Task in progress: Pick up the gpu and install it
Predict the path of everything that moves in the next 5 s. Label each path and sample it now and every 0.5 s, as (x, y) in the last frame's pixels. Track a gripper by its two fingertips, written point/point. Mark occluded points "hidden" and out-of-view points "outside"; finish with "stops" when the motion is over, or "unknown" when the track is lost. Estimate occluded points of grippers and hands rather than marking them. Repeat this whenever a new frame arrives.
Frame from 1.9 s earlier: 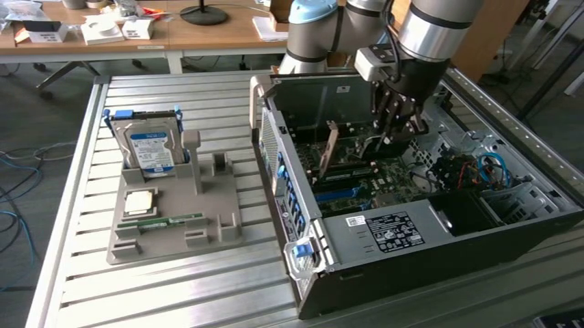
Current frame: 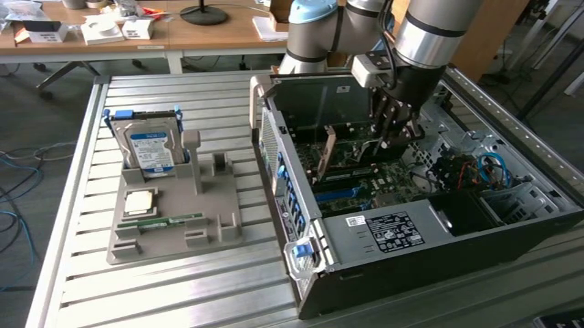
graphics card with metal bracket: (360, 154) (360, 155) (360, 155) (358, 157) (357, 159) (356, 160) (355, 161) stops
gripper: (376, 145)/(380, 151) (376, 146)/(380, 152) (376, 146)/(380, 153) (375, 147)/(379, 154) (374, 150)/(378, 156) (373, 151)/(377, 158) (372, 152)/(376, 158) stops

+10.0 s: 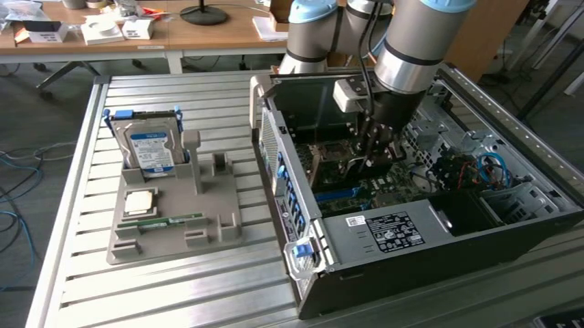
graphics card with metal bracket: (343, 171) (342, 172) (341, 174) (339, 175) (337, 176) (334, 177) (332, 178) stops
gripper: (363, 162)/(366, 169) (362, 163)/(366, 170) (360, 164)/(364, 171) (358, 167)/(361, 174) (356, 167)/(360, 174) (354, 168)/(357, 175) (353, 169)/(356, 176) stops

